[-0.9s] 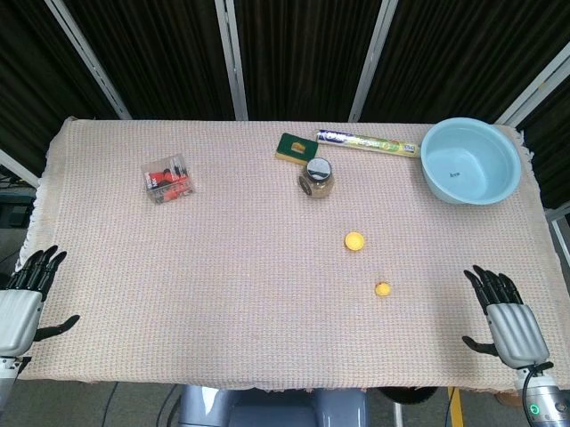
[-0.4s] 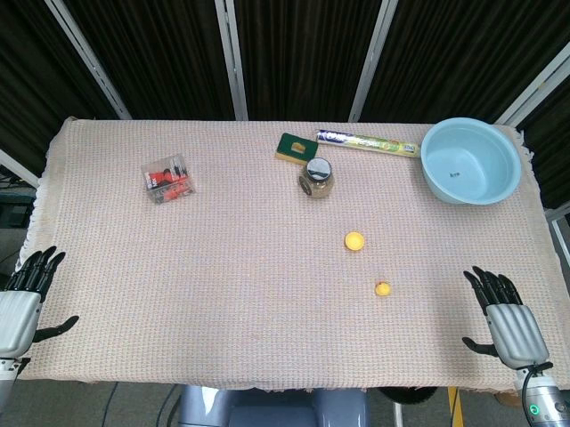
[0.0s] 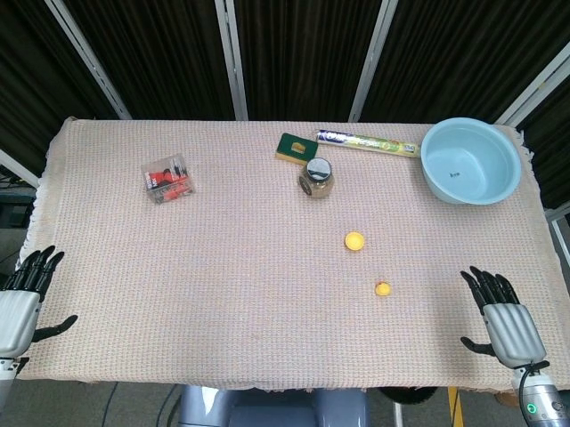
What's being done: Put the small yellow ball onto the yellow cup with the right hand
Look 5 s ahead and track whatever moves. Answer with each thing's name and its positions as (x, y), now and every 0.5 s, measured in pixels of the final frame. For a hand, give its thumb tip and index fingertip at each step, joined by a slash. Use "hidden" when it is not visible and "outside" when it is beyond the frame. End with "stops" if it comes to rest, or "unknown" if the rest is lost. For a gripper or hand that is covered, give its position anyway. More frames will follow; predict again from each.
small yellow ball: (383, 289) (383, 289) (383, 289) (383, 289) (383, 289) (383, 289) (383, 289) (382, 289) (376, 279) (359, 259) (347, 251)
right robot hand: (461, 338)/(461, 272) (443, 320)/(439, 258) (405, 312)/(403, 257) (390, 310)/(387, 269) (384, 305)/(381, 271) (382, 303)/(380, 276) (383, 298)/(382, 279) (382, 297)/(382, 280) (377, 287)/(377, 270) (361, 266)/(359, 250) (349, 259)/(347, 243)

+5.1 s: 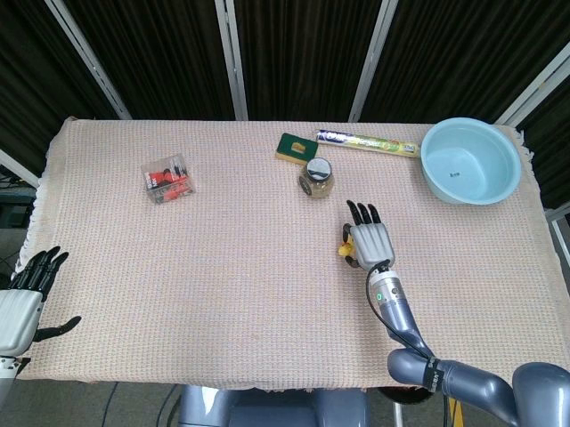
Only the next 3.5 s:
small yellow ball: (345, 250) (352, 241) stops
right robot hand: (346, 257)/(345, 241) (353, 250)/(351, 234) (354, 248)/(354, 232) (354, 248)/(354, 232) (354, 247)/(352, 229) (357, 252)/(353, 225) (387, 267)/(377, 218) (455, 313)/(456, 249)

